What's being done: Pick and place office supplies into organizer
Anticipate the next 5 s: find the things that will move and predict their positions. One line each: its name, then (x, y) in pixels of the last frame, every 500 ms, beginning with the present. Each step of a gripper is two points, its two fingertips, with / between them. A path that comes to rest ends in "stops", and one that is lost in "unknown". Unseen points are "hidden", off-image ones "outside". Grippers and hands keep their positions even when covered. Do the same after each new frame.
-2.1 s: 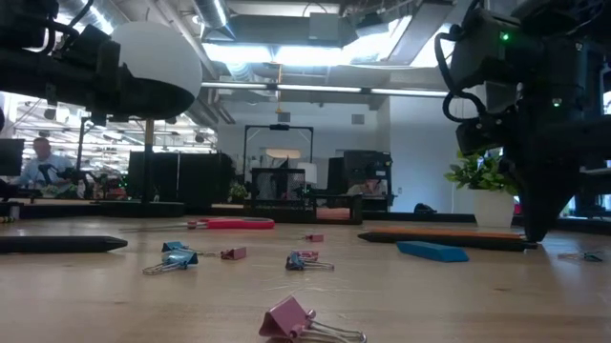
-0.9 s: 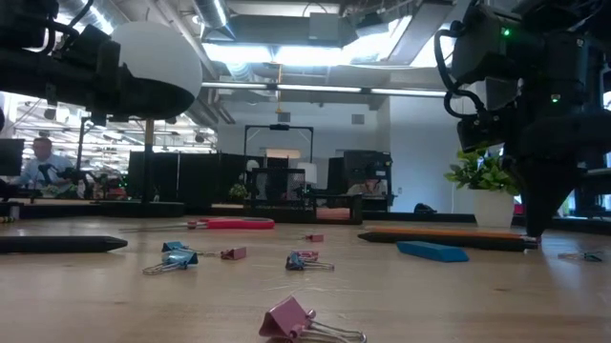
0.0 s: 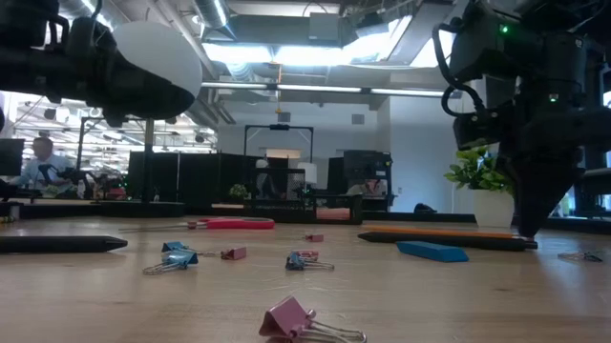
orange pencil: (443, 232) (431, 231) (428, 231) (428, 231) (421, 229) (417, 229) (416, 229) (414, 229) (413, 230) stops
robot's left gripper: (173, 98)/(172, 88) (196, 94)/(193, 85) (259, 100)/(256, 97) (298, 121)/(293, 121) (323, 163)/(315, 167) (339, 190)/(331, 197) (358, 200)/(351, 208) (358, 215)/(351, 224) (358, 223)/(352, 232) (351, 229)/(348, 234) (349, 230)/(347, 233)
robot's right gripper: (528, 237)/(526, 236) (521, 247)/(520, 247) (520, 249)/(519, 248) (519, 249)/(518, 248) (507, 248)/(506, 247) (505, 247)/(505, 247) (498, 245)/(498, 245) stops

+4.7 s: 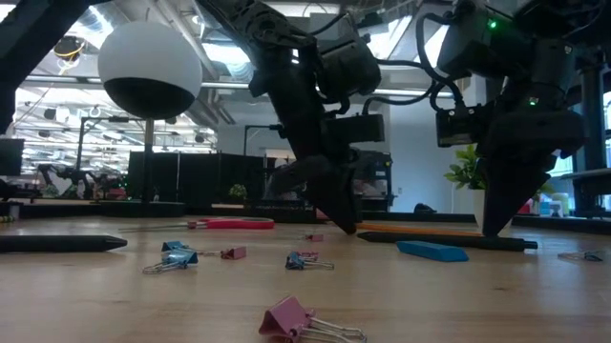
orange pencil: (411, 230) (407, 228) (403, 227) (390, 203) (376, 103) (343, 27) (315, 12) (309, 10) (308, 10) (308, 11) (308, 20)
robot's left gripper: (351, 229)/(347, 233) (348, 231)/(348, 232) (349, 222)/(348, 222) (338, 210)/(338, 211) (331, 110)/(331, 110) (316, 53)/(316, 53) (299, 35)/(299, 35) (300, 31)/(300, 30) (300, 31)/(300, 30) (300, 33)/(300, 31) (298, 42)/(298, 33)
robot's right gripper: (494, 244)/(493, 244) (494, 244)/(493, 244) (482, 229)/(481, 229) (452, 140)/(450, 143) (427, 61)/(431, 74) (390, 30)/(398, 39) outside/(354, 12) outside outside outside outside

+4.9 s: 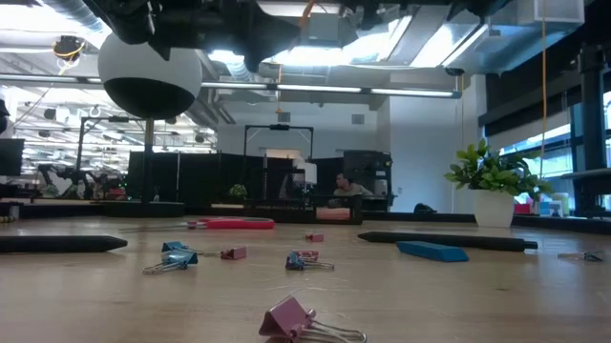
orange pencil: (308, 11) (308, 53) (303, 91) (293, 124) (284, 154) (274, 165) (264, 176) stops
robot's left gripper: (300, 38)/(300, 30) (263, 18)/(261, 7) (239, 19)/(238, 8) (236, 31)/(235, 19) (236, 31)/(235, 19) (235, 34)/(234, 23) (235, 35)/(234, 23) (235, 34)/(234, 23) (233, 42)/(233, 31) (239, 100)/(241, 87) (245, 149)/(251, 143)
robot's right gripper: outside (313, 11)/(314, 12) (280, 85)/(282, 86) (272, 133)/(274, 133) (281, 148)/(282, 148) (280, 162)/(282, 163) (278, 162)/(282, 163) (280, 133)/(286, 135) (310, 99)/(314, 108) (352, 86)/(353, 101) (357, 96)/(358, 110)

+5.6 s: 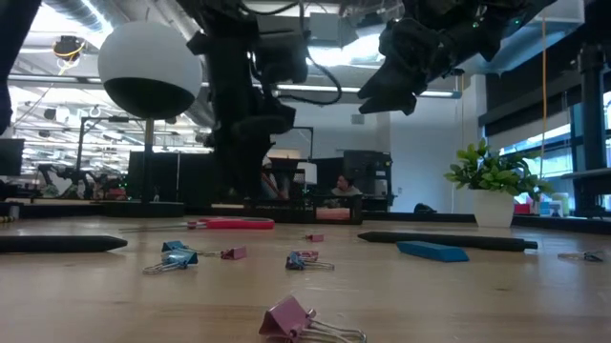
red-handled scissors: (214, 225) (214, 225) (214, 225) (214, 225) (214, 225) (218, 211) (249, 131) (281, 32) (278, 57) (275, 83) (275, 88)
robot's left gripper: (243, 195)/(253, 197) (241, 206)/(252, 209) (245, 211)/(257, 214) (240, 230)/(250, 234) (242, 231)/(247, 234) (247, 222)/(251, 224) (282, 132)/(284, 129) outside (266, 14)/(268, 10) (270, 57)/(273, 54) (272, 75)/(276, 73)

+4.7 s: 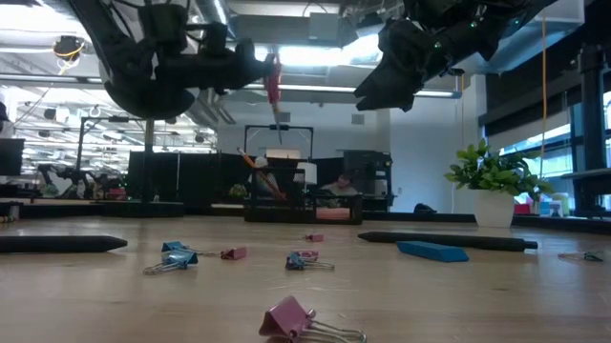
red-handled scissors: (274, 93) (276, 84) (278, 74) (278, 74) (276, 76) (276, 76) (278, 75) (278, 74) (277, 74) (277, 75) (280, 78)
robot's left gripper: (271, 67)/(275, 65) (271, 75)/(275, 73) (278, 60)/(281, 56) (276, 50)/(278, 46) (270, 56)/(273, 52) (270, 55)/(274, 52) (271, 51)/(274, 47) (274, 48)/(277, 44) (273, 49)/(278, 43) (274, 49)/(279, 42) (276, 56)/(283, 47)
robot's right gripper: (354, 96)/(356, 109) (349, 87)/(351, 101) (331, 52)/(334, 65) (297, 48)/(301, 61) (301, 62)/(311, 69) (268, 73)/(280, 78) (270, 74)/(278, 77) (272, 75)/(277, 76) (274, 75)/(276, 76) (274, 75)/(276, 76) (278, 79)/(280, 80)

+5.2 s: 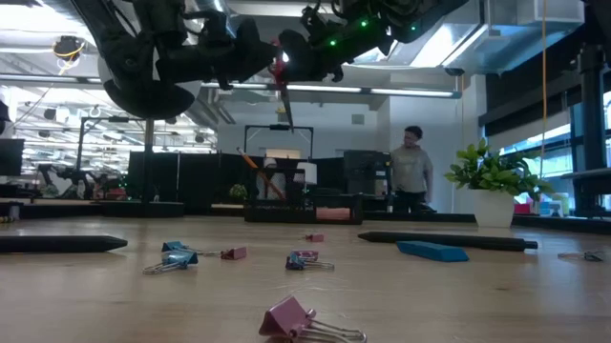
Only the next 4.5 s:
red-handled scissors: (282, 79) (283, 80) (279, 103) (276, 124) (276, 137) (277, 142) (275, 150) (270, 160) (266, 170) (265, 172)
robot's left gripper: (274, 57)/(282, 48) (263, 49)/(275, 44) (229, 42)/(237, 34) (222, 47)/(227, 37) stops
robot's right gripper: (280, 79)/(282, 80) (280, 82)/(283, 83) (280, 96)/(282, 97) (274, 129)/(276, 130) (274, 144)/(276, 145) (277, 145)/(279, 146) (279, 151)/(282, 152) (279, 151)/(282, 152) (286, 124)/(289, 125) (338, 105)/(340, 116)

